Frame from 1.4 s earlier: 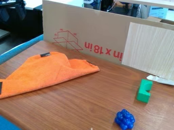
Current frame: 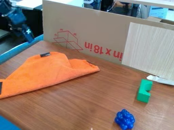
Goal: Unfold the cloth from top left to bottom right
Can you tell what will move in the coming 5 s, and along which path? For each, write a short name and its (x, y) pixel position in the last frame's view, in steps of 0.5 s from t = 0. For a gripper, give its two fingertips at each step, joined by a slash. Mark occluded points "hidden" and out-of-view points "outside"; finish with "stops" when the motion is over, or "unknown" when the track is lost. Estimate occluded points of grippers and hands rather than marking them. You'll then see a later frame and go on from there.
orange cloth: (45, 74) (45, 74) (45, 74) (45, 74) (45, 74) (45, 73) (46, 69) (48, 75) (49, 78) (50, 85) (51, 92)
black robot gripper: (31, 42)/(19, 37) (37, 47)/(26, 44) (41, 54)/(33, 52) (44, 59)/(36, 55) (42, 59)/(38, 56) (42, 57)/(40, 55) (46, 47)/(44, 45) (50, 68)/(48, 67) (56, 90)/(52, 87) (59, 104)/(53, 101) (62, 117)/(55, 114)

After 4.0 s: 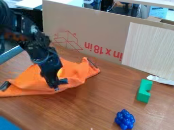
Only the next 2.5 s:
orange cloth: (49, 78) (50, 85) (51, 92) (51, 95) (52, 96) (52, 97)
black robot gripper: (56, 90)/(52, 87) (59, 104)/(53, 101) (62, 117)/(55, 114) (63, 122)/(54, 115) (62, 121)/(51, 107) (62, 120)/(49, 101)

